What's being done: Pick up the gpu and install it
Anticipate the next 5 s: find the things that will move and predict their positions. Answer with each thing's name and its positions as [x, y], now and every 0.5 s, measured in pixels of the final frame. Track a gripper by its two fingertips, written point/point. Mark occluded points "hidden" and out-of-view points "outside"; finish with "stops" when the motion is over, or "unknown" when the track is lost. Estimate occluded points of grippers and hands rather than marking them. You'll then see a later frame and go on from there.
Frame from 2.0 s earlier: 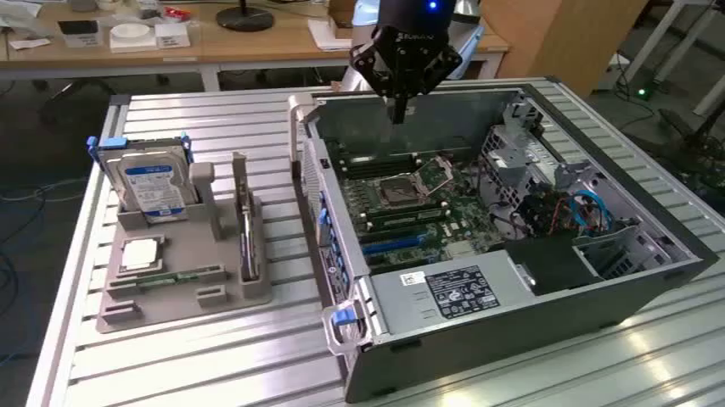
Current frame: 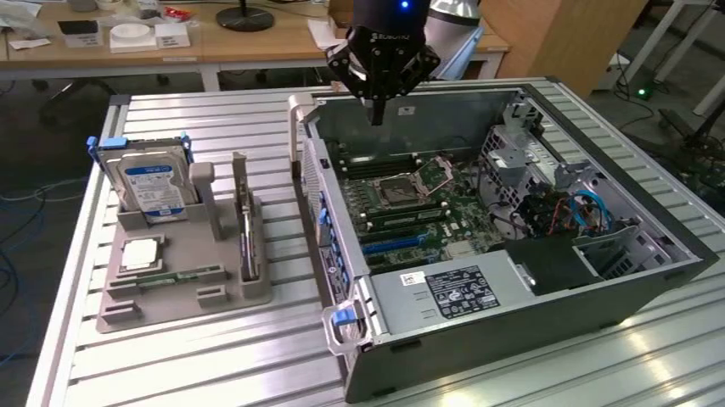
gripper: [375, 122]/[374, 122] [369, 122]/[368, 122] [364, 123]/[363, 123] [358, 123]/[358, 123] [354, 124]/[353, 124] [349, 124]/[349, 124] [344, 124]/[344, 125] [339, 125]/[338, 125] [333, 125]/[333, 125] [328, 126]/[327, 126] [322, 126]/[321, 126]

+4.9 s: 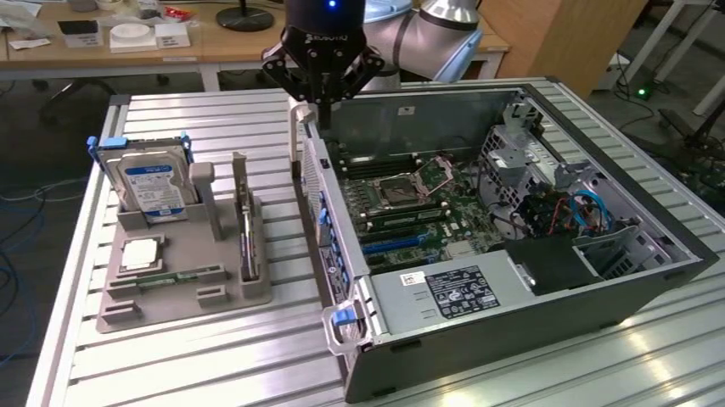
gripper: [323, 126]/[323, 126] [317, 127]/[317, 127] [311, 127]/[310, 127] [304, 128]/[303, 128] [297, 129]/[296, 129] [290, 129]/[289, 129] [283, 130]/[282, 130] [276, 131]/[275, 131] [269, 131]/[268, 131] [262, 132]/[262, 132] [256, 133]/[255, 133]

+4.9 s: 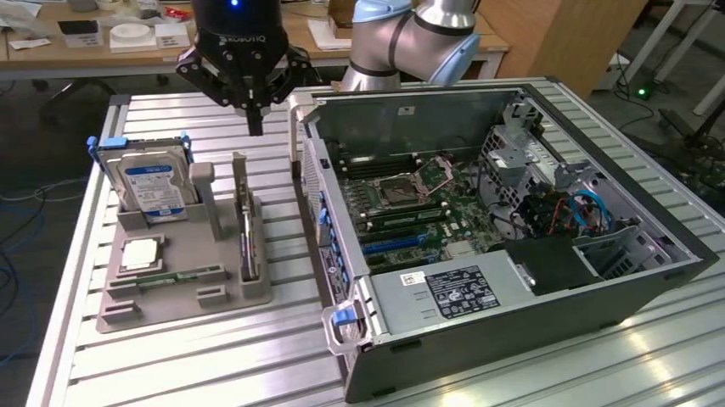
gripper: [257, 132]/[256, 132] [250, 133]/[250, 133] [243, 134]/[242, 134] [236, 134]/[236, 134] [229, 135]/[229, 135] [224, 136]/[224, 136] [224, 136]/[223, 136] [224, 136]/[223, 136] [226, 136]/[220, 136] [238, 134]/[209, 136] [245, 133]/[200, 135]

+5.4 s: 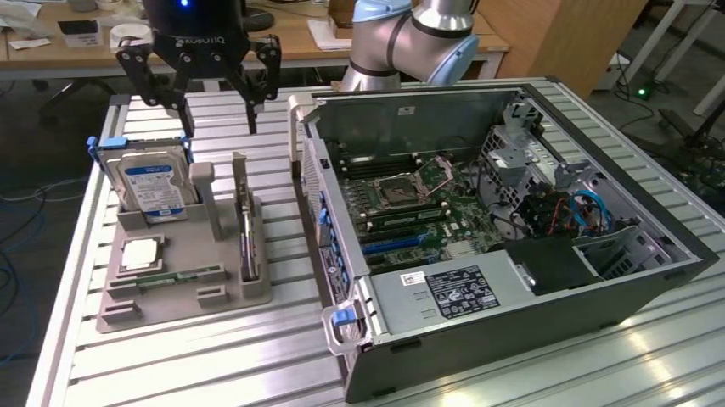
gripper: [250, 131]/[194, 134] [250, 132]/[193, 136] [250, 135]/[194, 140] [251, 141]/[196, 146] [254, 147]/[200, 152] [257, 153]/[203, 158] [258, 159]/[204, 164] [259, 165]/[206, 170] [260, 169]/[208, 175] [260, 172]/[209, 178] [259, 176]/[208, 181]

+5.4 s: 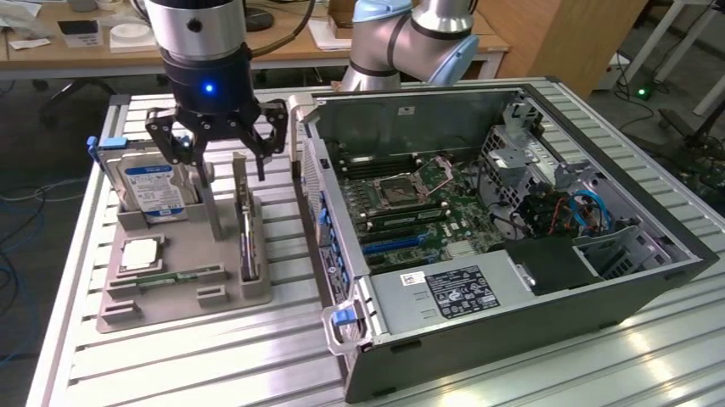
gripper: [259, 178]/[208, 183] [259, 182]/[209, 187] [260, 186]/[209, 192] [260, 189]/[210, 195] [260, 190]/[210, 197] [261, 192]/[211, 199] [261, 197]/[212, 204] [262, 200]/[212, 207] [262, 202]/[213, 208] stops

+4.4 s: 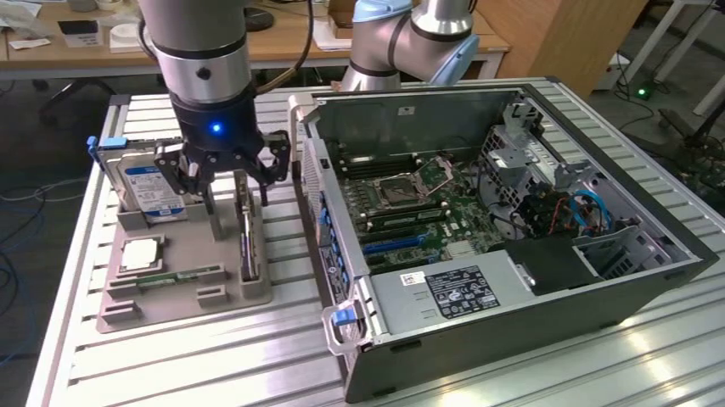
gripper: [262, 203]/[213, 210] [262, 206]/[214, 213] [263, 208]/[214, 215] [263, 211]/[215, 217] [264, 215]/[216, 222] [264, 219]/[217, 226] [265, 224]/[219, 229] [265, 227]/[220, 232] [265, 229]/[220, 234] [266, 233]/[221, 238] [266, 237]/[223, 242]

